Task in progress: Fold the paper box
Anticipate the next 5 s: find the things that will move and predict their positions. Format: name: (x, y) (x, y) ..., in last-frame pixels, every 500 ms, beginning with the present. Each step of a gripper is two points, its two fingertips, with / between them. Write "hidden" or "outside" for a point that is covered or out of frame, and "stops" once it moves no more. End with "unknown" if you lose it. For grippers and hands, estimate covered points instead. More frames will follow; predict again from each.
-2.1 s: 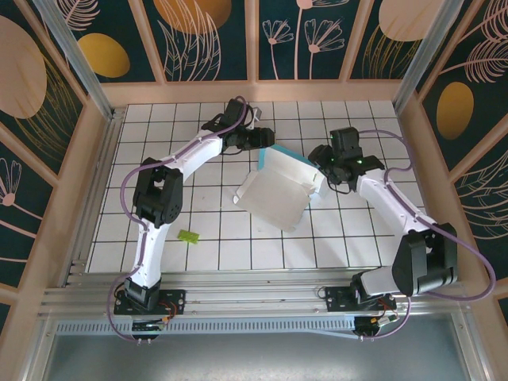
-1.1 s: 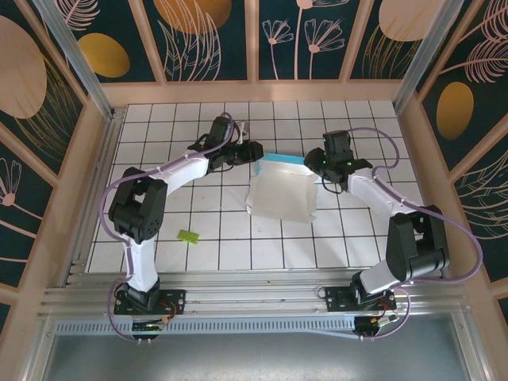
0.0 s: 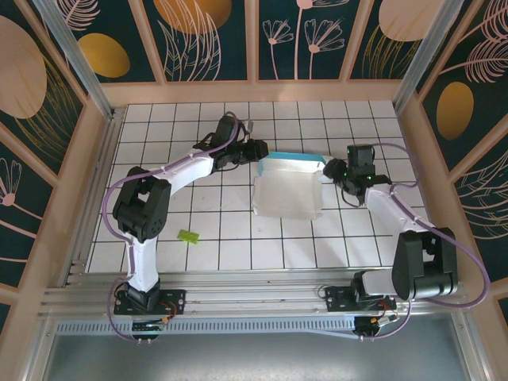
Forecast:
blue and white paper box: (289, 185) (290, 184) (290, 184) (290, 183) (291, 182) (291, 181) (292, 181) (293, 181) (294, 182) (290, 176) (287, 170)
robot's left gripper: (260, 154)/(267, 151) (260, 153)/(267, 151) (260, 153)/(267, 151) (260, 153)/(267, 151) (260, 151)/(268, 149) (261, 150)/(268, 148) (261, 150)/(268, 148) (261, 150)/(269, 148) (261, 151)/(269, 148) (251, 149)/(264, 146) (254, 155)/(261, 154)
robot's right gripper: (329, 169)/(341, 178) (317, 176)/(326, 183) (315, 169)/(324, 175) (310, 167)/(316, 171) (324, 162)/(345, 164) (327, 172)/(347, 169) (327, 164)/(331, 164) (326, 165)/(327, 165) stops

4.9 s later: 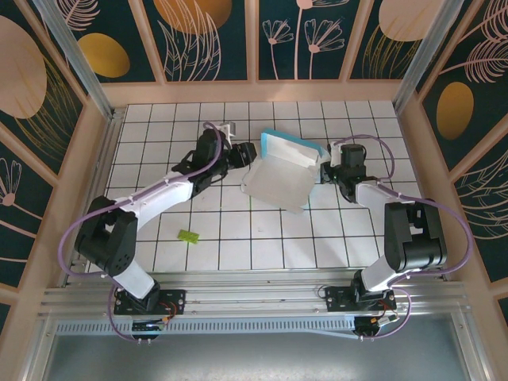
robot's left gripper: (244, 151)/(254, 149) (303, 184)/(303, 184) (305, 195)/(305, 195) (305, 194)/(305, 194) (305, 194)/(305, 194) (305, 194)/(305, 194) (286, 175)/(293, 172) (245, 121)/(258, 116) (252, 136)/(263, 132) (253, 142)/(262, 138) (255, 144)/(264, 140)
robot's right gripper: (323, 167)/(325, 167) (322, 168)/(323, 168) (321, 169)/(322, 169) (314, 171)/(316, 172) (311, 172)/(313, 173) (308, 175)/(311, 176) (308, 179)/(311, 180) (308, 179)/(311, 180) (307, 178)/(310, 179) (306, 174)/(311, 175) (306, 171)/(320, 174)

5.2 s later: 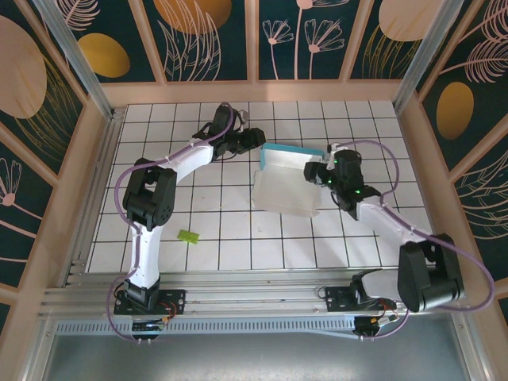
robot's right gripper: (309, 166)/(325, 168) (334, 173)/(347, 170) (321, 168)/(330, 163) (316, 167)/(325, 161) (314, 163)/(322, 158) (312, 158)/(317, 155) (316, 160)/(325, 154) (326, 158)/(337, 150) (327, 149)/(338, 136) (323, 153)/(331, 140) (314, 152)/(319, 140)

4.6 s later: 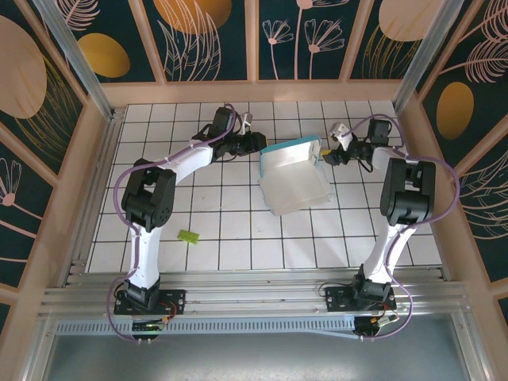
robot's right gripper: (320, 152)/(328, 139) (312, 153)/(317, 142) (309, 153)/(312, 146) (306, 145)/(309, 142) (306, 141)/(307, 140) (306, 142)/(307, 141) (307, 152)/(313, 147) (310, 151)/(320, 142) (324, 137)/(330, 129) (315, 142)/(318, 134) (311, 142)/(313, 134)

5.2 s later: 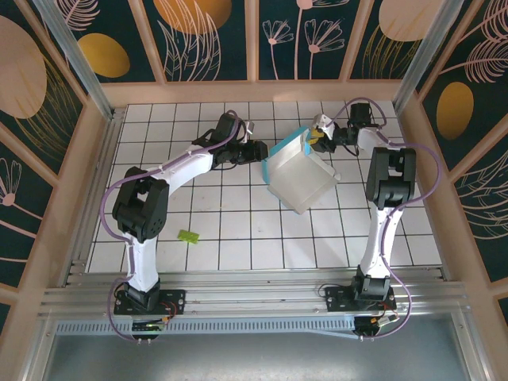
blue and white paper box: (299, 170) (299, 169) (300, 168) (298, 166) (290, 174) (285, 179) (285, 177) (287, 174) (290, 173) (298, 177) (295, 191)
robot's left gripper: (257, 156)/(266, 154) (257, 156)/(267, 154) (258, 157)/(268, 155) (258, 156)/(268, 154) (256, 131)/(271, 132) (263, 150)/(273, 151) (263, 153)/(273, 153) (263, 153)/(273, 153) (262, 153)/(271, 152) (220, 134)/(241, 138) (187, 165)/(212, 167)
robot's right gripper: (307, 143)/(310, 135) (303, 142)/(305, 137) (298, 136)/(298, 135) (294, 134)/(294, 133) (287, 143)/(287, 143) (280, 146)/(280, 146) (276, 146)/(277, 143) (275, 146)/(275, 145) (273, 144)/(273, 144) (290, 135)/(290, 135) (271, 192)/(271, 192)

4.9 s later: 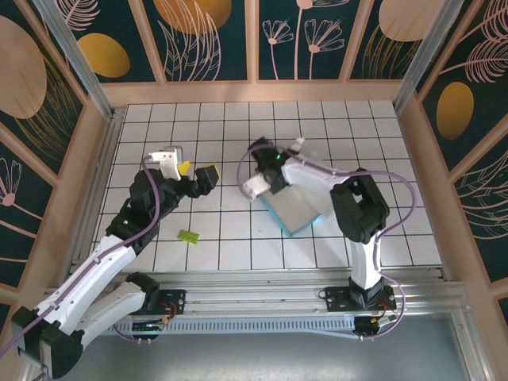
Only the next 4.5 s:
blue and white paper box: (295, 190) (292, 193) (292, 193) (292, 193) (291, 191) (289, 186) (269, 170) (260, 164) stops
robot's left gripper: (189, 162)/(214, 164) (179, 170)/(205, 171) (181, 162)/(208, 163) (201, 162)/(224, 176) (242, 199)/(253, 223) (234, 192)/(251, 214) (208, 170)/(236, 177) (193, 156)/(219, 155) (205, 133)/(230, 140) (207, 141)/(231, 148)
robot's right gripper: (271, 179)/(271, 179) (266, 189)/(264, 187) (263, 181)/(259, 174) (264, 169)/(280, 164) (301, 223)/(317, 231) (302, 217)/(306, 220) (296, 178)/(297, 178) (282, 172)/(294, 172) (297, 133)/(317, 132) (287, 142)/(300, 136)

